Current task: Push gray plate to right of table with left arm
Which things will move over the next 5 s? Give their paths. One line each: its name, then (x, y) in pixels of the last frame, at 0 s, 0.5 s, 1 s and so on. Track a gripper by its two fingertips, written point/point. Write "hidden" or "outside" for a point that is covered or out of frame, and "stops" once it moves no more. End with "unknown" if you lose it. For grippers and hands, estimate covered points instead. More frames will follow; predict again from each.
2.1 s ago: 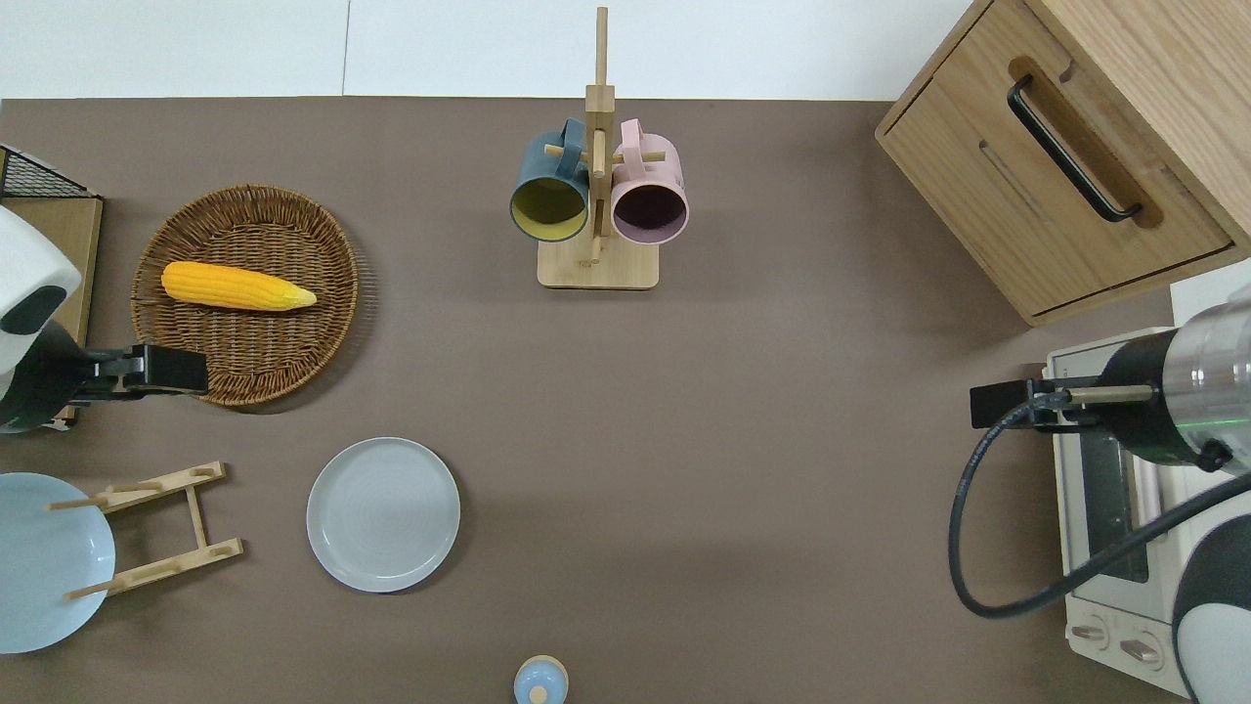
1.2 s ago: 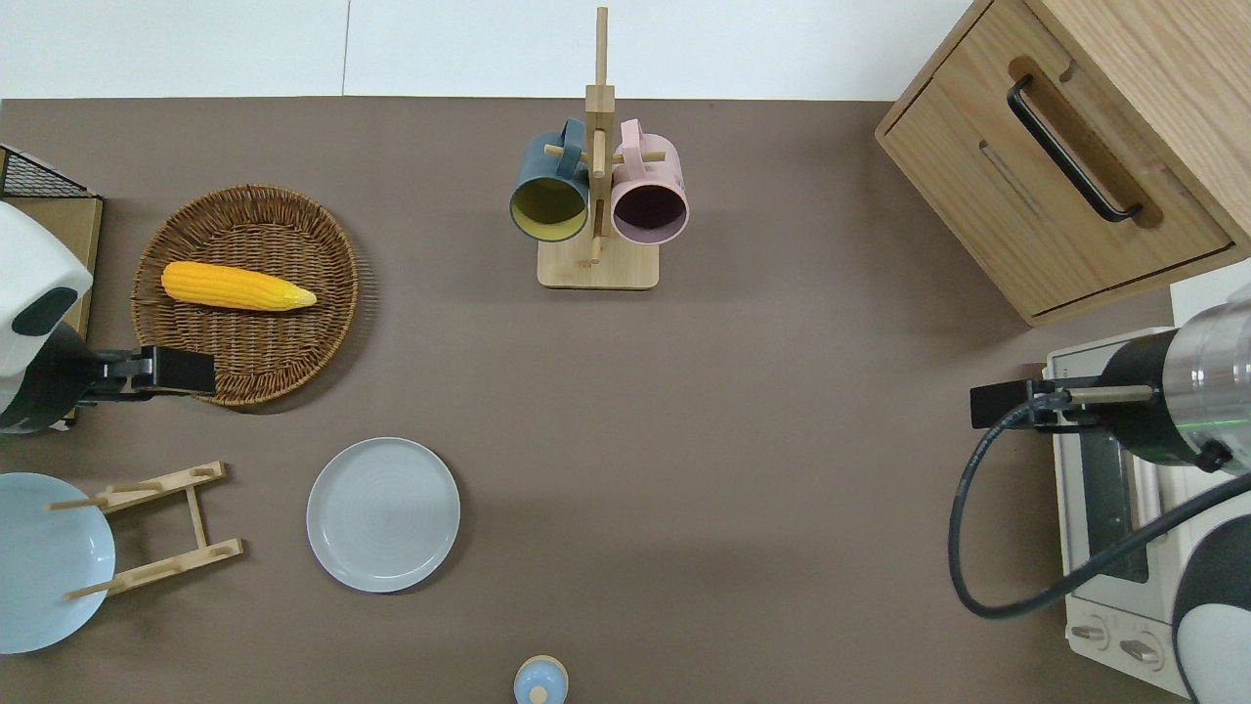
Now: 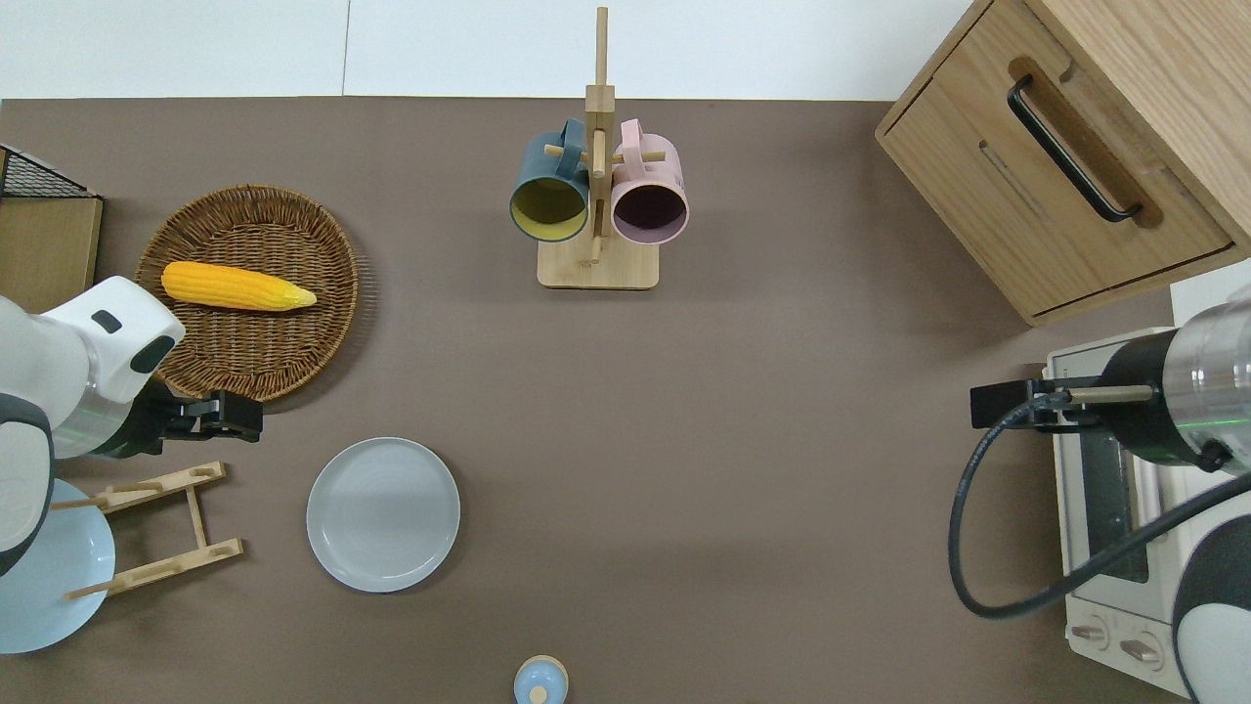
gray plate: (383, 514) (383, 514) (383, 514) (383, 514) (383, 514) (383, 514) (383, 514) (383, 514) (390, 511) (426, 508) (466, 505)
robot's left gripper: (254, 435)/(164, 448) (284, 464)/(203, 477) (315, 491)/(244, 506) (326, 518)/(265, 532) (322, 538)/(273, 547) (327, 538)/(286, 548) (325, 541)/(306, 546) (320, 536)/(318, 536) (324, 535)/(322, 536) (354, 531)/(353, 532) (402, 532)/(400, 533)

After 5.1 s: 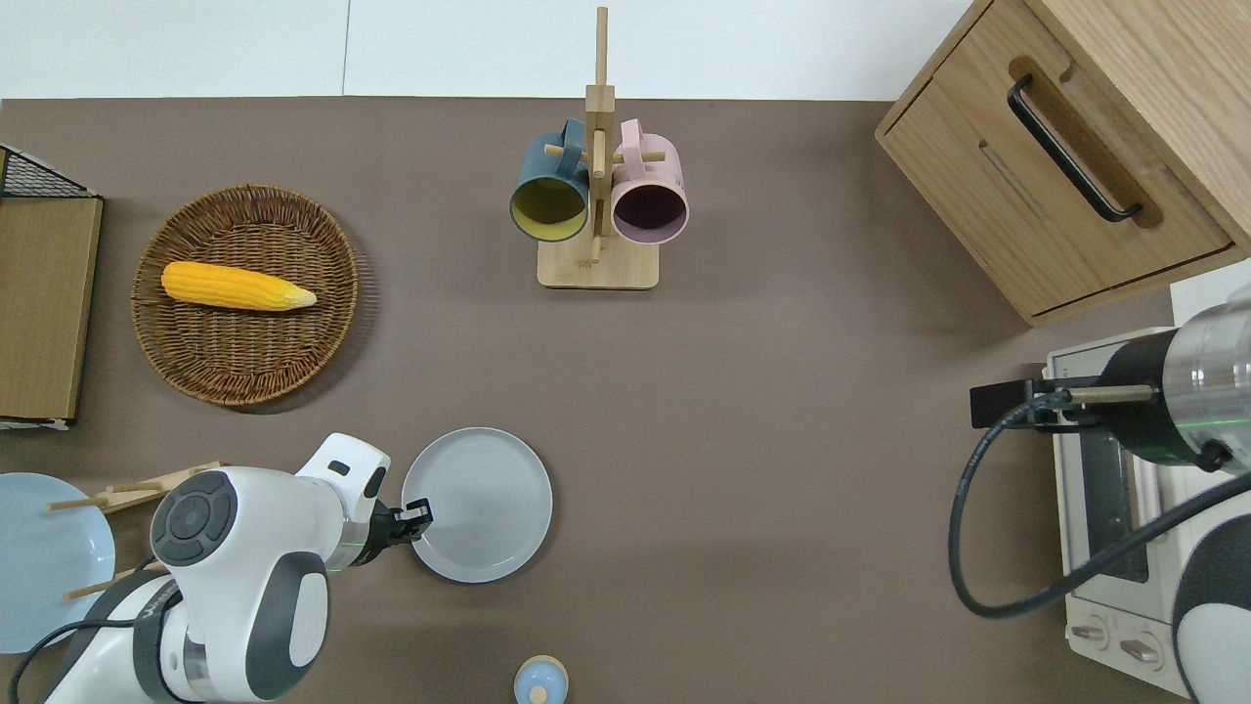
gray plate: (477, 505) (522, 501) (567, 497) (619, 496) (667, 499) (696, 498) (723, 489) stops
robot's left gripper: (413, 532)/(411, 533) (460, 528)/(459, 529) (507, 527)/(505, 528) (567, 531)/(565, 532) (609, 533)/(607, 534) (642, 535)/(640, 536) (669, 529)/(667, 530) (684, 516)/(654, 539) (663, 502)/(608, 546) (563, 478)/(498, 518) (432, 432)/(355, 457)

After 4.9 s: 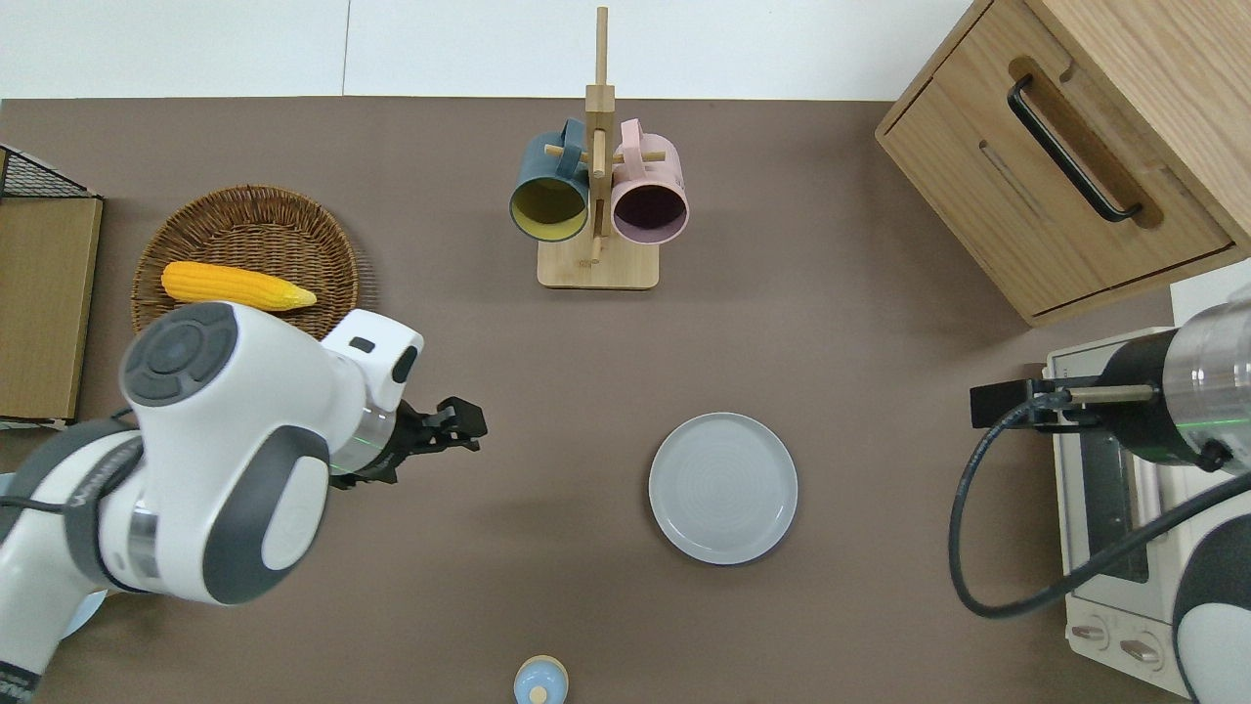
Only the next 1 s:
robot's left gripper: (472, 443)/(398, 474) (347, 415)/(261, 431) (252, 381)/(151, 402)

